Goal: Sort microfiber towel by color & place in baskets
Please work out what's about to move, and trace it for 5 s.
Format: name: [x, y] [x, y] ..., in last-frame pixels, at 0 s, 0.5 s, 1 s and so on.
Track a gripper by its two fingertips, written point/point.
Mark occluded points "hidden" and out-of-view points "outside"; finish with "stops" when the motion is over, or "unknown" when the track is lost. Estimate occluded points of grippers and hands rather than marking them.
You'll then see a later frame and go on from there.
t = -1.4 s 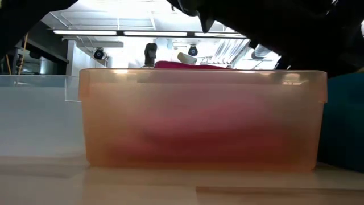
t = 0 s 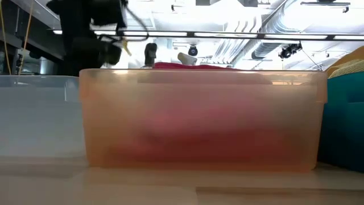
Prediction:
green microfiber towel: hidden hidden hidden hidden hidden [71, 27] [62, 39] [52, 54] [44, 71] [38, 91] [31, 110]
robot's left gripper: [88, 101]/[92, 99] [97, 109]/[102, 111] [90, 125]/[93, 128] [70, 125]/[70, 125] [80, 71]/[80, 71] outside outside outside [17, 64]/[17, 64] [38, 79]/[37, 79] [40, 74]/[27, 62]

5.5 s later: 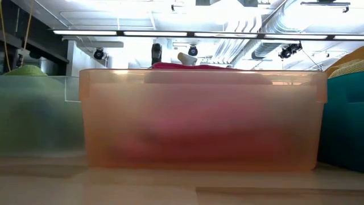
green microfiber towel: [31, 110] [31, 110] [31, 110] [33, 109] [35, 108] [38, 106] stops
robot's left gripper: outside outside outside outside [47, 7]/[47, 7] [40, 99]/[39, 98] [59, 44]/[36, 30] [121, 37]/[124, 24] [127, 52]/[134, 41] [130, 52]/[136, 41] [128, 48]/[134, 38]
robot's right gripper: outside outside outside outside outside outside outside [269, 84]/[279, 85] [271, 105]/[286, 107] [270, 123]/[287, 124] [271, 115]/[272, 115]

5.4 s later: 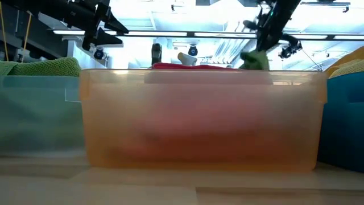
green microfiber towel: [38, 104] [38, 104] [38, 104] [38, 104] [38, 104] [38, 104] [37, 105] [36, 108] [35, 110] [32, 109] [30, 110]
green microfiber towel: [253, 91] hidden hidden hidden [199, 36] [152, 36] [66, 38] [54, 49] [43, 58] [37, 62] [36, 67]
robot's left gripper: [122, 41]/[128, 32] [125, 45]/[131, 36] [127, 49]/[133, 41] [127, 45]/[133, 38] [129, 37]/[133, 28] [133, 27]/[135, 16] [133, 14]/outside outside outside outside outside
robot's right gripper: [256, 58]/[256, 58] [258, 76]/[258, 76] [252, 82]/[256, 85] [228, 44]/[228, 44] [219, 2]/[219, 2] outside outside [62, 5]/[62, 5] [100, 39]/[100, 39] [63, 69]/[63, 69] [59, 81]/[62, 83]

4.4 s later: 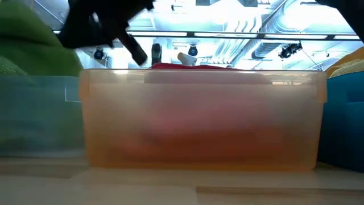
green microfiber towel: [37, 61] [36, 66] [35, 71] stops
translucent orange bin: [202, 118] [197, 119] [192, 119] stops
robot's left gripper: outside outside outside outside outside [94, 15]/[94, 15] [93, 12]/[93, 12] [93, 12]/[93, 12] [93, 12]/[93, 12] [93, 14]/[93, 14] [89, 37]/[89, 37]
robot's right gripper: [57, 49]/[57, 49] [58, 98]/[58, 98] [77, 17]/[96, 39] [167, 13]/[173, 24] outside outside [275, 20]/[275, 20] [271, 48]/[271, 48] [280, 63]/[280, 63] [283, 68]/[283, 68] [287, 44]/[287, 44]

